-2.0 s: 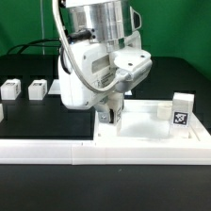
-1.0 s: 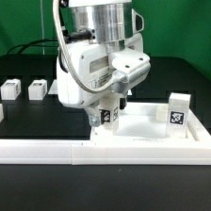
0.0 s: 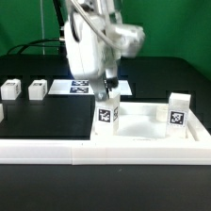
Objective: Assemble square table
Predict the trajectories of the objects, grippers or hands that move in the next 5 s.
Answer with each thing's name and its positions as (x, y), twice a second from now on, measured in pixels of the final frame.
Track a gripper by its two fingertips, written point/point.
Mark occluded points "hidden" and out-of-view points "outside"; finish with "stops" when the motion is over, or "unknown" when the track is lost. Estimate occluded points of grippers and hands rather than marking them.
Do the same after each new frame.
white square tabletop: (142, 127) (142, 127) (142, 127) (142, 127) (142, 127) (142, 127) (142, 127) (142, 127) (141, 127) (140, 126) (131, 122)
white table leg: (107, 114) (107, 114) (107, 114) (107, 114) (107, 114) (107, 114) (107, 114) (107, 114) (106, 114) (108, 114) (112, 113)
white table leg: (178, 116) (178, 116) (178, 116) (178, 116) (178, 116) (178, 116) (178, 116) (178, 116) (177, 116) (178, 115) (173, 107)
gripper: (110, 86)/(103, 95) (106, 80)/(100, 89) (100, 75)/(116, 78) (90, 91)/(127, 91) (88, 94)/(127, 93) (83, 117)/(120, 119) (78, 123)/(112, 125) (90, 124)/(98, 124) (93, 124)/(96, 124) (91, 124)/(94, 124) (87, 126)/(90, 125)

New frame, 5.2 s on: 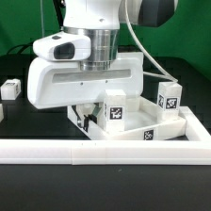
white square tabletop: (126, 120) (114, 119) (103, 118) (90, 118) (88, 118) (98, 119) (97, 119) (100, 122) stops
white table leg: (114, 112) hidden hidden hidden hidden (149, 93) (140, 92) (140, 94) stops
white table leg: (169, 103) (154, 98) (138, 93) hidden (94, 85) (93, 85) (87, 86) (86, 87) stops
gripper: (87, 126)/(90, 125) (93, 130)/(95, 129) (92, 131)/(93, 129) (105, 132)/(104, 130) (116, 129)/(114, 127) (145, 122)/(142, 120) (142, 123)/(139, 121) (156, 121)/(153, 120) (156, 120)/(154, 120) (163, 120)/(137, 109) (167, 126)/(136, 111)

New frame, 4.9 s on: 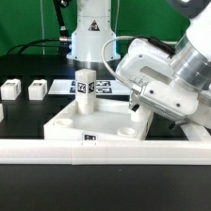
gripper: (167, 126)/(136, 111) (167, 124)/(137, 108) (172, 118)/(147, 95) (175, 126)/(141, 112) (169, 123)/(133, 115) (164, 129)/(129, 123) (163, 130)/(128, 123) (172, 130)/(138, 117) (174, 131)/(140, 118) (178, 137)/(142, 127) (178, 137)/(141, 127)

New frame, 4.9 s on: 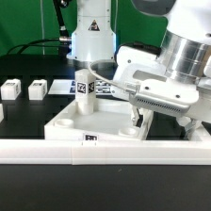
white square tabletop: (101, 123) (100, 123) (100, 124) (102, 123) (108, 121) (124, 114) (133, 119) (131, 125) (130, 125) (130, 125) (128, 125)
white table leg: (140, 95) hidden hidden hidden hidden hidden hidden hidden hidden hidden (159, 94)
white table leg: (85, 88) (83, 88) (82, 89) (83, 87) (86, 84) (99, 75) (105, 82) (102, 90) stops
gripper: (178, 137)/(141, 127) (178, 138)/(141, 135) (171, 138)/(135, 132) (161, 137)/(142, 133) (153, 135)/(149, 135) (172, 125)/(169, 124) (176, 133)/(172, 133) (176, 135)/(172, 134) (172, 135)/(151, 132) (174, 137)/(138, 130) (175, 125)/(138, 117)

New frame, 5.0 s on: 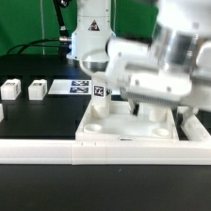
gripper: (175, 125)/(138, 117) (107, 85)/(68, 71) (79, 85)/(50, 68) (48, 78)/(42, 60) (38, 78)/(51, 60) (2, 75)/(32, 68) (0, 76)/(33, 71) (19, 77)/(50, 75) (29, 83)/(59, 80) (30, 85)/(59, 83) (30, 85)/(58, 82)

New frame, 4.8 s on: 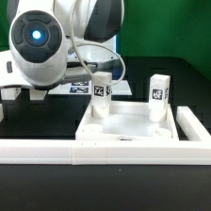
white table leg: (39, 89) (38, 90) (39, 90) (45, 89) (48, 89) (49, 75) (44, 51) (62, 37) (92, 24) (104, 26) (156, 28)
gripper: (31, 85)/(59, 82) (25, 82)/(54, 80) (29, 89)/(57, 87) (35, 90)/(56, 88) (40, 90)/(52, 88) (41, 77)/(53, 74) (36, 47)/(50, 44) (53, 41)/(68, 39) (84, 24)/(100, 23) (84, 27)/(101, 27) (158, 21)/(177, 19)

